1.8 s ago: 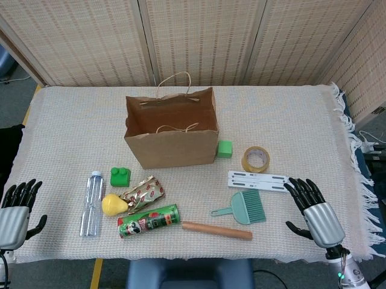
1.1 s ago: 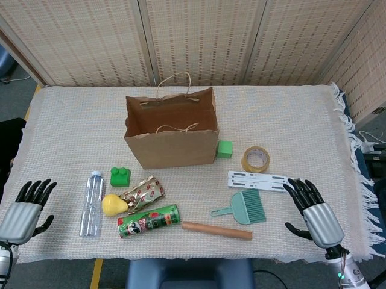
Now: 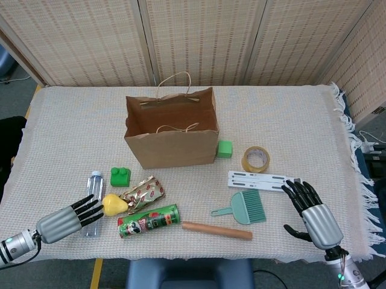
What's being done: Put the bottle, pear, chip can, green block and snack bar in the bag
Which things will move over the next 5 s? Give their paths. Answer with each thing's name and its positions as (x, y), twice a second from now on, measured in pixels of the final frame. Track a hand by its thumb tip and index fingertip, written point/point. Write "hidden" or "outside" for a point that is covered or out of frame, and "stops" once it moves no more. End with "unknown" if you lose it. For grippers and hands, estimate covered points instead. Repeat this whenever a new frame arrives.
clear plastic bottle: (92, 205) (92, 205) (91, 202) (84, 207) (60, 170) (55, 133) (95, 108) (125, 120) (150, 135) (151, 129) (154, 135)
left robot hand: (86, 223)/(103, 214) (87, 224)/(102, 214) (86, 224)/(101, 214) (83, 225)/(92, 221) (64, 194)/(76, 180) (66, 163)/(63, 125) (106, 124)/(98, 91) (133, 136)/(131, 104) (156, 151)/(157, 118) (152, 149)/(147, 111) (94, 157)/(100, 149)

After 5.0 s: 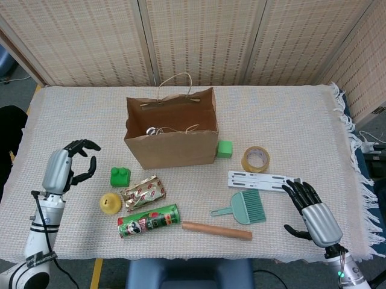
clear plastic bottle: (154, 135) (153, 135) (153, 135) (153, 135) (153, 135) (153, 135) (153, 135) (153, 135) hidden hidden (187, 130)
yellow pear: (110, 204) (110, 204) (110, 204) (110, 204) (108, 202) (85, 171) (85, 134) (124, 112) (147, 120) (164, 114) (191, 111)
left robot hand: (94, 157)/(100, 149) (95, 201)/(105, 176) (103, 217)/(115, 187) (107, 217)/(122, 189) (106, 213)/(119, 191) (89, 181)/(93, 160) (95, 143)/(92, 119) (133, 123)/(132, 97) (155, 131)/(156, 104) (158, 134)/(158, 100) (134, 135)/(130, 97)

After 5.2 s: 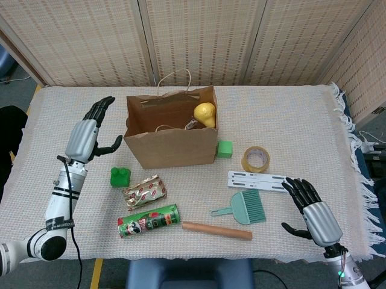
green chip can: (148, 221) (148, 221) (148, 221) (148, 221) (148, 221) (148, 221) (148, 217) (115, 190) (73, 156) (103, 126) (143, 115)
left robot hand: (121, 136)/(115, 98) (86, 176)/(85, 144) (93, 223)/(106, 192) (109, 243)/(123, 212) (125, 240)/(138, 209) (131, 242)/(142, 211) (130, 235)/(139, 209) (101, 211)/(103, 185) (67, 182)/(58, 158) (90, 151)/(87, 123) (119, 134)/(127, 107)

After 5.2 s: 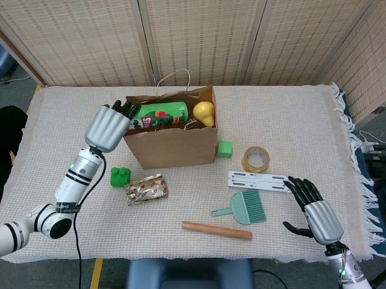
yellow pear: (204, 113) (206, 115) (206, 115) (193, 121) (169, 132) hidden (165, 135) stops
green chip can: (156, 116) (163, 122) (165, 128) (158, 131) (145, 137) stops
left robot hand: (129, 131)/(141, 105) (138, 129)/(150, 103) (139, 128)/(152, 101) (136, 127)/(150, 99) (118, 129)/(131, 98) (78, 145)/(85, 113) (77, 191)/(88, 161) (93, 193)/(106, 166) (101, 191)/(113, 165) (115, 191)/(127, 164) (116, 189)/(127, 166)

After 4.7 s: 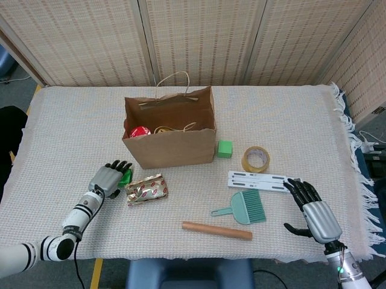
green studded block: (122, 178) (117, 178) (77, 149) (93, 122) (134, 113) (155, 116) (165, 128) (166, 134) stops
left robot hand: (119, 191)/(131, 164) (115, 188)/(125, 167) (77, 160)/(77, 135) (97, 134)/(89, 106) (137, 126)/(131, 95) (156, 130)/(157, 100) (154, 131)/(153, 97) (110, 128)/(114, 113) (80, 163)/(84, 160) (113, 212)/(128, 184) (136, 210)/(150, 182)

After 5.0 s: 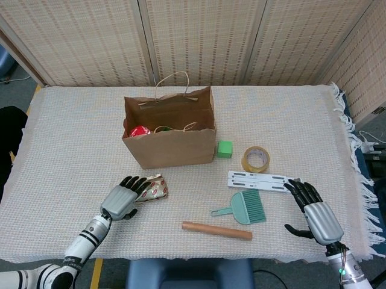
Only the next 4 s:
gold-wrapped snack bar: (147, 190) (147, 190) (142, 190) (83, 161) (91, 126) (155, 119) (169, 120) (164, 130) (168, 132)
left robot hand: (136, 210)/(150, 182) (145, 207)/(155, 178) (141, 196)/(145, 179) (83, 169)/(82, 150) (91, 135)/(88, 113) (151, 131)/(156, 108) (165, 129)/(177, 108) (156, 128)/(169, 101) (128, 137)/(139, 106)

